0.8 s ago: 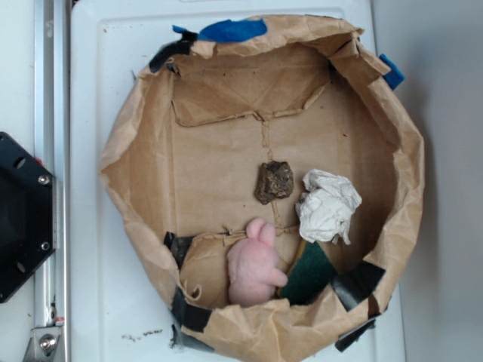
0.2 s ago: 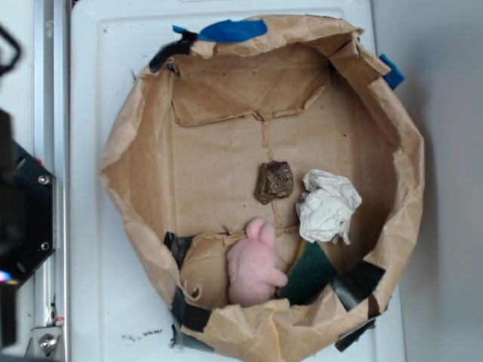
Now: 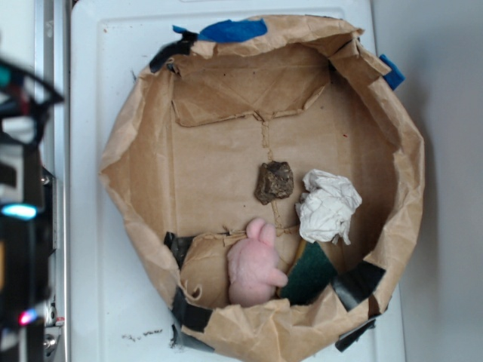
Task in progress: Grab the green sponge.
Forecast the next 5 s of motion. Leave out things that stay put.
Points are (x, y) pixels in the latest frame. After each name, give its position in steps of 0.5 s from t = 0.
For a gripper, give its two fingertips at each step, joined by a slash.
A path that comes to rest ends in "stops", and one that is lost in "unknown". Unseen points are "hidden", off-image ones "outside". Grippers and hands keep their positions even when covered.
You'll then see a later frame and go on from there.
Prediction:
crumpled white paper: (328, 206) (328, 206) (328, 206) hidden hidden hidden (330, 206) (330, 206) (333, 209) (337, 212) (336, 216)
robot's right gripper: (37, 197)/(36, 325) (188, 194)/(193, 311) (222, 157)/(256, 256) (223, 159)/(257, 257) (241, 163)/(274, 245) (237, 177)/(272, 249) (257, 182)/(291, 247) (278, 197)/(314, 259) (284, 215)/(322, 278) (294, 242)/(332, 304) (295, 262)/(324, 316)

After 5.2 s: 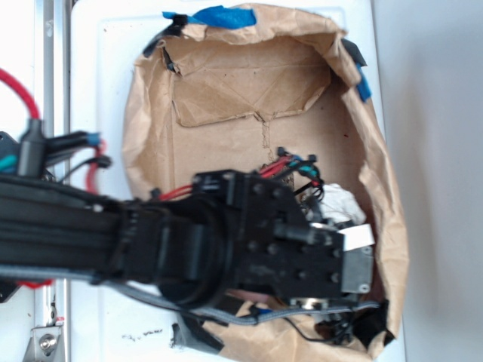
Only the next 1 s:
pink plush bunny: (254, 269) (206, 257) (185, 219)
crumpled white paper: (334, 218) (325, 212) (330, 205)
robot's right gripper: (288, 265)/(313, 311) (244, 217)/(265, 260) (231, 141)/(253, 194)

